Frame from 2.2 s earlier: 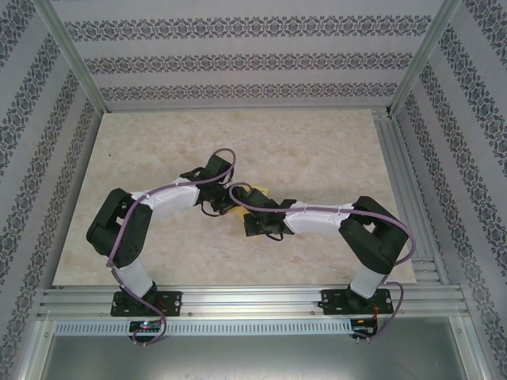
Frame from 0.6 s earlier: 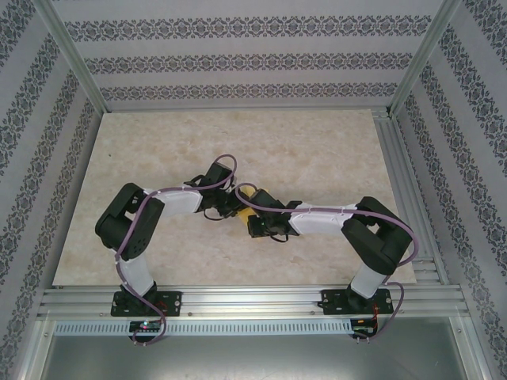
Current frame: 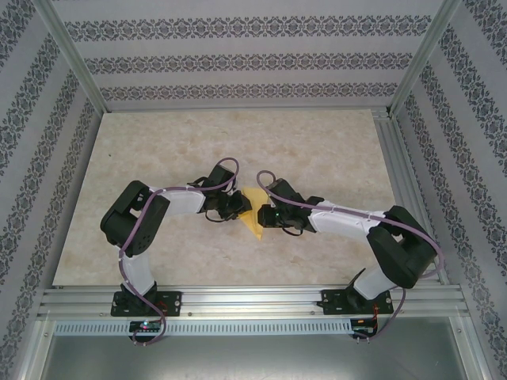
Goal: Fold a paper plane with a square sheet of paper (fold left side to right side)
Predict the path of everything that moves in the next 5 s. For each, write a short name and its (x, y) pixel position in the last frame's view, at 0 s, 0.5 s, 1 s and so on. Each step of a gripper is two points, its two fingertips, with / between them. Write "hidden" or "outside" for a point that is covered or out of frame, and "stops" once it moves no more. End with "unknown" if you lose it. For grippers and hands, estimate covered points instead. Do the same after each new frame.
robot's right gripper: (260, 219)/(264, 219) (251, 225)/(258, 225) (253, 221)/(255, 221) (259, 220)/(260, 220) (254, 221)/(256, 221) (259, 209)/(265, 210) (257, 209)/(263, 211) (255, 211)/(262, 212) (253, 201)/(259, 203) stops

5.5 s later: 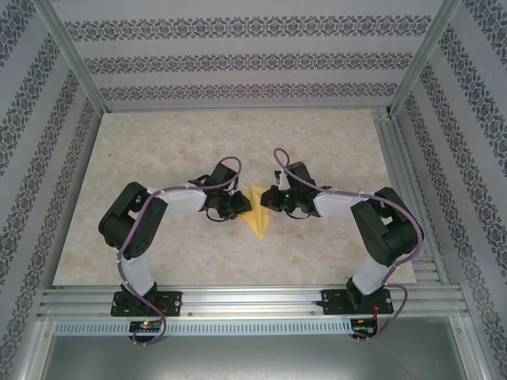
robot's left gripper: (245, 214)/(250, 211) (245, 213)/(250, 210) (252, 217)/(256, 215) stops
robot's right gripper: (260, 203)/(260, 203) (261, 203)/(261, 203) (260, 203)/(260, 203) (260, 203)/(262, 204) (258, 210)/(264, 212) (260, 222)/(266, 223) (258, 227)/(264, 228) (257, 227)/(263, 228) stops

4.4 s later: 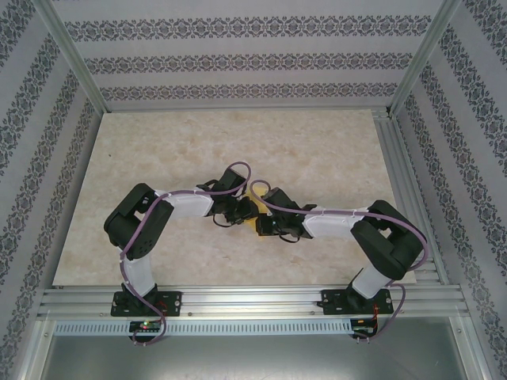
robot's right gripper: (258, 227)/(259, 227) (258, 226)/(259, 226) (260, 223)/(265, 224) (260, 231)/(266, 230) (261, 233)/(265, 232) (258, 231)/(262, 231) (259, 234)/(263, 233) (261, 233)/(261, 233) (259, 234)/(262, 233) (260, 235)/(265, 235) (272, 204)/(277, 205)

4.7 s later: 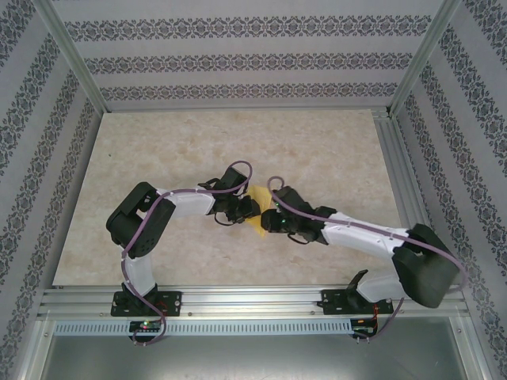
robot's left gripper: (253, 218)/(258, 215) (253, 218)/(258, 215) (253, 218)/(258, 215) (253, 218)/(258, 215) (253, 218)/(258, 215) (253, 218)/(258, 215) (252, 218)/(258, 215) (258, 208)/(263, 205) (261, 212)/(265, 210) stops
robot's right gripper: (263, 222)/(268, 222) (266, 202)/(270, 204) (260, 201)/(263, 202) (263, 202)/(263, 202) (268, 204)/(268, 204) (268, 206)/(268, 206) (268, 206)/(268, 206) (268, 206)/(268, 206) (268, 206)/(268, 206) (267, 206)/(268, 206) (271, 189)/(274, 190)

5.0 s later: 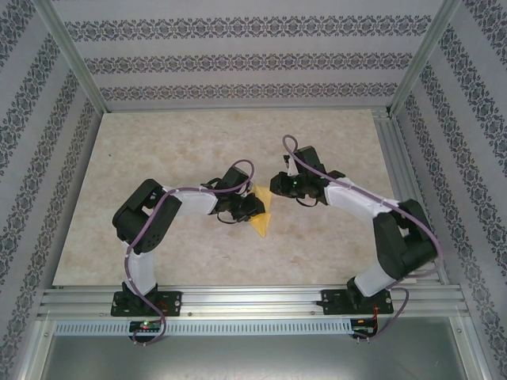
robot's left gripper: (260, 215)/(263, 213) (260, 215)/(263, 213) (260, 216)/(263, 213) (260, 216)/(263, 213) (260, 215)/(263, 213) (260, 214)/(264, 212) (260, 208)/(264, 206) (259, 197)/(264, 195) (255, 182)/(260, 180) (243, 170)/(249, 167) (259, 192)/(263, 190)
robot's right gripper: (270, 188)/(273, 189) (261, 230)/(262, 231) (258, 232)/(259, 232) (259, 233)/(260, 234) stops

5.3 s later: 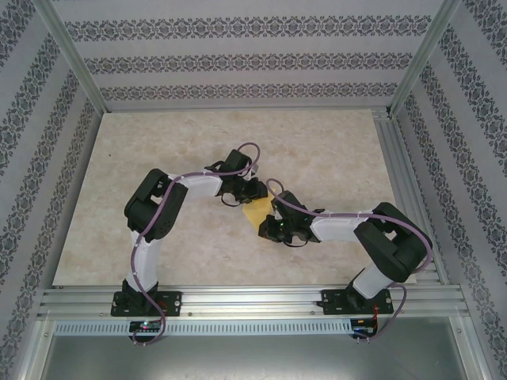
yellow paper: (258, 207) (258, 207) (258, 207) (259, 208) (259, 209) (260, 209) (261, 209) (261, 209) (260, 210) (264, 190) (260, 165)
robot's left gripper: (262, 198)/(266, 196) (262, 199)/(266, 197) (262, 199)/(266, 197) (262, 199)/(267, 197) (263, 200)/(267, 199) (263, 201)/(267, 199) (263, 198)/(269, 196) (248, 165)/(258, 161) (227, 196)/(239, 191) (226, 192)/(239, 187) (235, 172)/(246, 167)
robot's right gripper: (259, 235)/(261, 236) (263, 227)/(265, 228) (256, 219)/(258, 220) (257, 223)/(258, 224) (256, 233)/(258, 233) (257, 240)/(259, 240) (267, 235)/(272, 236) (278, 209)/(286, 212) (265, 207)/(270, 209) (264, 198)/(264, 198) (269, 160)/(269, 160)

